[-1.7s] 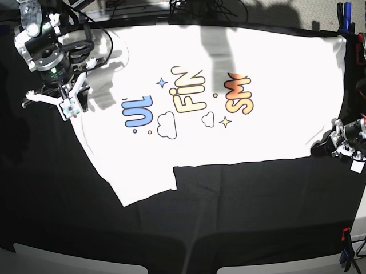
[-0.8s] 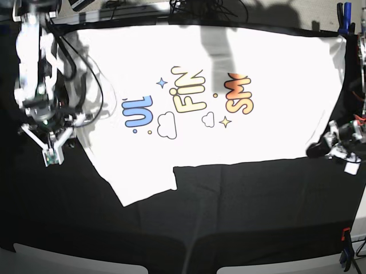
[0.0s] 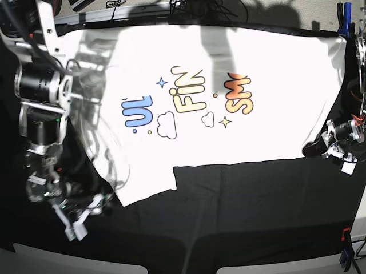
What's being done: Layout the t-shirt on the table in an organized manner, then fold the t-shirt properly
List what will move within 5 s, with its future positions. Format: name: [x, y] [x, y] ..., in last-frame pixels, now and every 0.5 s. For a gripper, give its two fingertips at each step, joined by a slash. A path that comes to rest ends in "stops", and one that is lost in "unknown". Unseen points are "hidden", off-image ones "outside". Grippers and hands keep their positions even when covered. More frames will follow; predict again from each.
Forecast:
white printed t-shirt: [196, 100] [196, 100] [196, 100] [195, 103] [193, 109] [192, 114] [190, 119] [193, 113] [192, 101] [189, 95] [188, 94]
robot's left gripper: [310, 153]/[310, 153] [310, 152]/[310, 152] [310, 152]/[310, 152] [313, 159]/[313, 159] [319, 168]/[319, 168] [327, 181]/[327, 181] [328, 162]/[328, 162] [318, 137]/[317, 137] [330, 104]/[330, 104] [341, 99]/[341, 99] [342, 94]/[342, 94]
robot's right gripper: [104, 212]/[92, 213] [124, 191]/[111, 191] [120, 181]/[108, 182] [120, 184]/[120, 184] [115, 209]/[115, 209] [117, 220]/[116, 220] [118, 211]/[118, 211] [126, 169]/[125, 169] [112, 126]/[112, 126] [88, 120]/[88, 120] [87, 118]/[87, 118]

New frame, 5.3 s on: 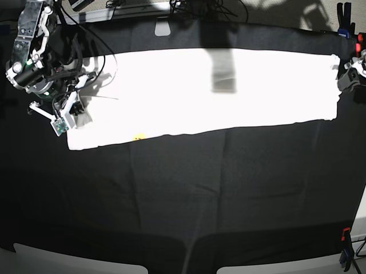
robot's left gripper: [343, 91]/[343, 91] [346, 91]/[346, 91] [349, 94]/[344, 92] [352, 103]/[341, 101] [359, 107]/[348, 107] [359, 108]/[354, 112] [365, 104]/[357, 108] [362, 92]/[353, 96] [336, 80]/[330, 85] [336, 83]/[331, 88] [335, 84]/[330, 89]
robot's right gripper: [86, 114]/[85, 115] [82, 115]/[82, 115] [93, 108]/[79, 114] [115, 141]/[98, 151] [118, 88]/[100, 103] [120, 66]/[102, 81] stops

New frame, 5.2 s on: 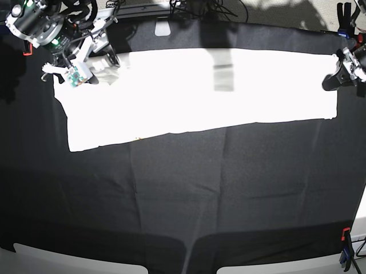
white printed t-shirt: [188, 93] [188, 94] [188, 94] [185, 95] [174, 96] [162, 97] [154, 96] [151, 95] stops
robot's left gripper: [333, 84]/[330, 86] [333, 96]/[333, 96] [336, 103]/[335, 103] [312, 103]/[311, 102] [235, 93]/[234, 93] [210, 104]/[209, 103] [190, 103]/[188, 102] [189, 103]/[188, 102] [194, 110]/[177, 97] [194, 117]/[177, 103] [194, 120]/[177, 106]
robot's right gripper: [120, 65]/[102, 80] [120, 65]/[102, 80] [120, 65]/[102, 80] [120, 66]/[102, 80] [120, 66]/[102, 80] [123, 66]/[105, 80] [124, 66]/[106, 80] [124, 66]/[106, 80] [87, 98]/[67, 106] [7, 130]/outside outside

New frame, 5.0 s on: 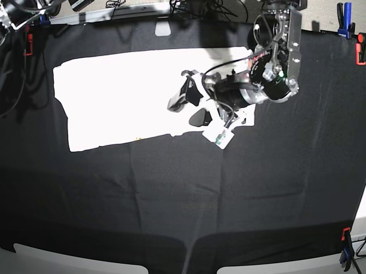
white printed t-shirt: [151, 95] [151, 95] [151, 95] [153, 95] [154, 96] [142, 101] [126, 107] [138, 108] [151, 110] [173, 106] [185, 106]
robot's left gripper: [194, 120]/[177, 106] [194, 119]/[177, 106] [194, 119]/[177, 105] [194, 119]/[177, 105] [195, 115]/[178, 101] [196, 112]/[179, 98] [196, 100]/[179, 87] [221, 113]/[204, 100] [242, 124]/[222, 113] [243, 123]/[223, 113] [264, 123]/[245, 111]
robot's right gripper: outside [53, 128]/[35, 127] [78, 115]/[64, 113] [98, 115]/[86, 114] [107, 114]/[94, 113] [98, 111]/[97, 111] [67, 133]/[66, 133] [97, 143]/[96, 143] [133, 143]/[131, 144] [203, 123]/[201, 124] [212, 123]/[202, 129]

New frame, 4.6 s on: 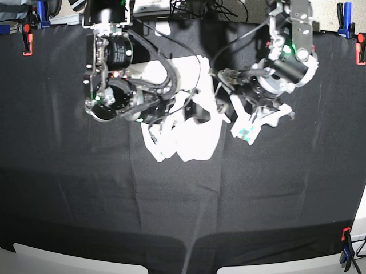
white printed t-shirt: [177, 105] [186, 106] [189, 99] [189, 99] [189, 99] [197, 112] [201, 103] [205, 99] stops
robot's left gripper: [245, 123]/[225, 112] [265, 123]/[246, 111] [276, 123]/[258, 111] [172, 70]/[160, 49] [177, 56]/[167, 38] [217, 94]/[205, 79] [262, 117]/[247, 105] [261, 126]/[245, 117] [314, 92]/[297, 85] outside outside
robot's right gripper: [203, 123]/[201, 123] [218, 126]/[207, 133] [215, 140]/[204, 148] [169, 198]/[154, 202] [174, 160]/[161, 163] [154, 130]/[143, 132] [165, 81]/[153, 86] [160, 75]/[147, 82] [126, 63]/[111, 69] [128, 10]/[113, 17] outside

